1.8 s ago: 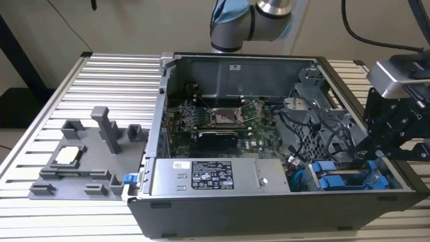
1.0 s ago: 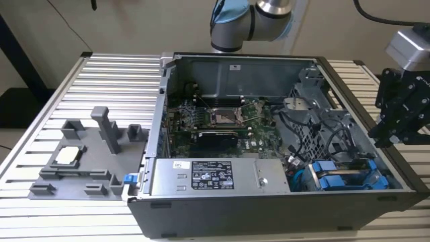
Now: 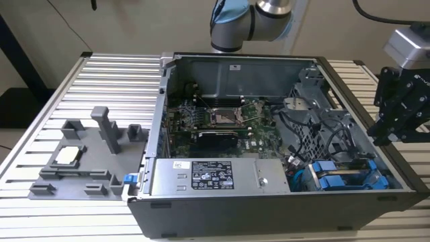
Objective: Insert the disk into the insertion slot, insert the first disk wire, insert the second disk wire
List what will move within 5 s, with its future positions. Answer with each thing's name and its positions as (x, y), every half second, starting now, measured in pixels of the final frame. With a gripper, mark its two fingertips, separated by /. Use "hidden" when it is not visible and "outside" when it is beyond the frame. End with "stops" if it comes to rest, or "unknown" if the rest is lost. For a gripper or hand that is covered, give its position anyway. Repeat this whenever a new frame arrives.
gripper: (374, 132)/(380, 141) (368, 126)/(374, 134) (363, 119)/(368, 127) (359, 116)/(364, 124) (349, 116)/(354, 124) (338, 117)/(342, 124) (327, 117)/(331, 124) (320, 117)/(324, 124) (319, 120)/(323, 127) (316, 119)/(320, 126) (314, 120)/(319, 127)

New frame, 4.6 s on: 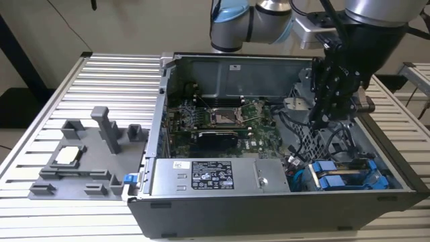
gripper: (315, 119)/(320, 126) (314, 120)/(318, 127) (313, 120)/(318, 127) (313, 122)/(318, 128) (313, 123)/(317, 130) (313, 124)/(318, 130) (314, 126)/(316, 128) (314, 126)/(316, 128) (315, 126)/(316, 128) (316, 128)/(318, 130) (320, 133)/(322, 136)

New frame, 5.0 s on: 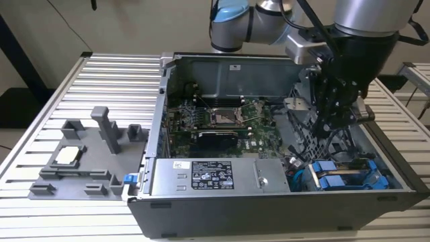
black disk cable: (303, 124) (307, 126) (310, 128) (313, 130) (315, 131) (316, 133) (318, 134) (319, 135) stops
gripper: (320, 133)/(322, 136) (325, 139)/(327, 142) (330, 144)/(333, 146) (337, 147)/(339, 150) (343, 151)/(346, 154) (349, 155)/(352, 158) (349, 154)/(351, 157) (344, 147)/(346, 150) (347, 153)/(349, 157) stops

